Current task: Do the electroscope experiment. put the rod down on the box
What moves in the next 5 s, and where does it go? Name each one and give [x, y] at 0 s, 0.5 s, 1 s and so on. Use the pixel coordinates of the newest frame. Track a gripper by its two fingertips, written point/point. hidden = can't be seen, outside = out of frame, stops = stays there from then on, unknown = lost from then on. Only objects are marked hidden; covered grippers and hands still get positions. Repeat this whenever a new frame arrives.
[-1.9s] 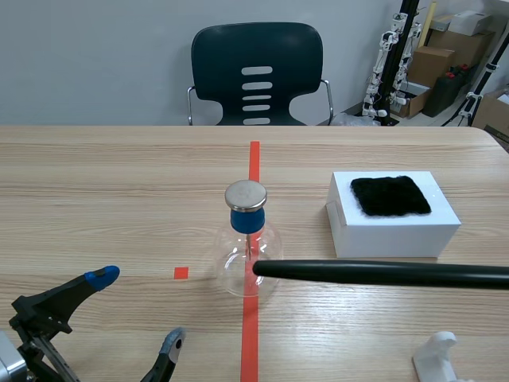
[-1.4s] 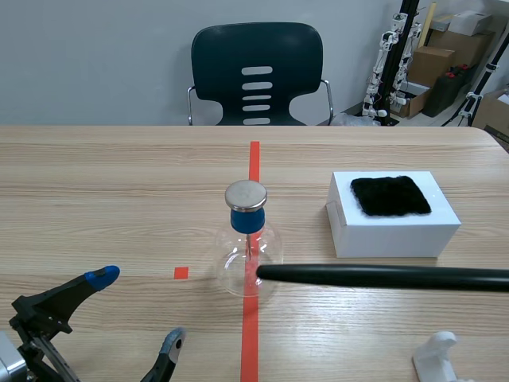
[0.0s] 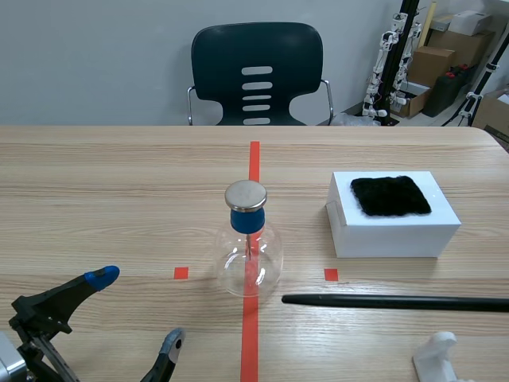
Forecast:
black rubber rod: [429, 303] [403, 311] [366, 336] [360, 338] [359, 347] [332, 359] [329, 359] [325, 369] [327, 366] [330, 363] [332, 361]
robot's right gripper: outside [507, 307]/[507, 294] [465, 368]/[460, 354] [459, 349]/[456, 336] [454, 360]/[450, 347] [427, 379]/[424, 366] outside/[407, 371] outside outside outside/[402, 376] outside/[401, 370]

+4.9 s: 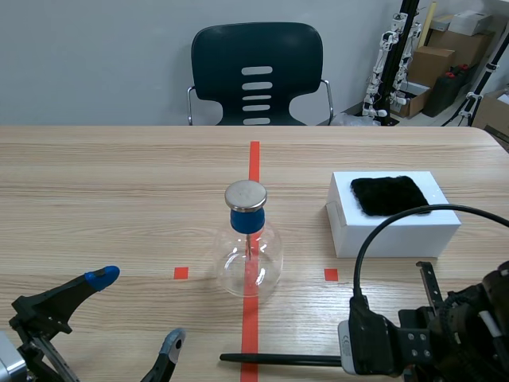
robot's right gripper: outside/[402, 371] outside/[399, 360] outside/[396, 344] outside/[396, 342] outside/[394, 332] stops

